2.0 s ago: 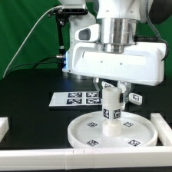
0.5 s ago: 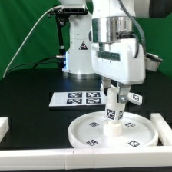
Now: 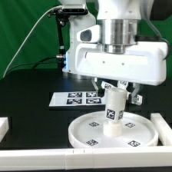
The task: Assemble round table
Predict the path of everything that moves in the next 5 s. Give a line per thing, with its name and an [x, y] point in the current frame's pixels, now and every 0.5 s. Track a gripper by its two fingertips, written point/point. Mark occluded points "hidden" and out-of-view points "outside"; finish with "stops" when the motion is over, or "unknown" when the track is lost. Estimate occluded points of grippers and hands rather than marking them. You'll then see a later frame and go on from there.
white cylindrical table leg: [116, 106] [115, 106] [114, 106] [113, 106] [112, 106] [111, 106] [110, 106] [111, 107] [112, 107] stops
gripper: [103, 96]/[129, 101] [107, 99]/[125, 102] [109, 99]/[123, 103] [111, 100]/[115, 104] [101, 95]/[116, 103] [95, 96]/[119, 102] [102, 99]/[119, 102] [105, 99]/[117, 104] [111, 100]/[115, 105] [110, 100]/[115, 106] [110, 99]/[115, 107]

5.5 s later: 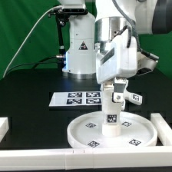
gripper: [109, 102]/[117, 101] [101, 102]/[123, 103] [102, 104]/[130, 106] [104, 103]/[134, 103] [102, 104]/[132, 103] [100, 105]/[130, 104] [104, 103]/[123, 104] [105, 103]/[121, 106] [110, 102]/[115, 106] [105, 101]/[117, 107] [99, 101]/[124, 104]

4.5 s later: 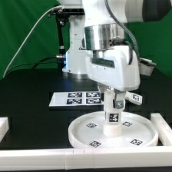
gripper: [105, 101]/[117, 107] [99, 101]/[124, 104] [92, 102]/[122, 101] [94, 103]/[123, 101] [100, 103]/[118, 102] [103, 103]/[121, 104] [104, 103]/[113, 106] [105, 102]/[112, 107] [102, 103]/[126, 107] [100, 104]/[130, 104] [97, 106]/[125, 104]

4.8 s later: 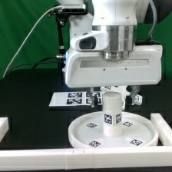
gripper: [97, 105]/[127, 104] [96, 107]/[124, 104] [101, 105]/[120, 105] [104, 105]/[121, 108] [111, 104]/[116, 108] [108, 103]/[118, 109] [102, 103]/[126, 107] [102, 105]/[132, 105] [101, 107]/[128, 104] [102, 107]/[122, 102] [103, 107]/[120, 102]

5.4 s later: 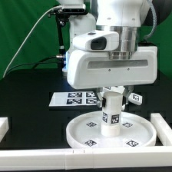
gripper: [104, 106]/[120, 104] [104, 105]/[123, 105] [104, 105]/[121, 107] [107, 104]/[118, 108] [108, 104]/[113, 108] [116, 104]/[111, 108] [120, 98]/[114, 104] [124, 84]/[121, 90] [128, 76]/[130, 81] [131, 76]/[140, 80] [125, 78]/[149, 79]

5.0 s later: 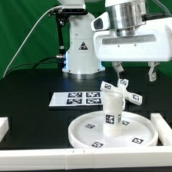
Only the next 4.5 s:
gripper: [125, 78]/[149, 79] [123, 80]/[151, 79] [123, 81]/[149, 79] [121, 84]/[145, 83] [119, 84]/[143, 84] [117, 84]/[139, 85] [117, 87]/[137, 85] [116, 84]/[136, 84] [114, 85]/[133, 84] [115, 93]/[131, 88]

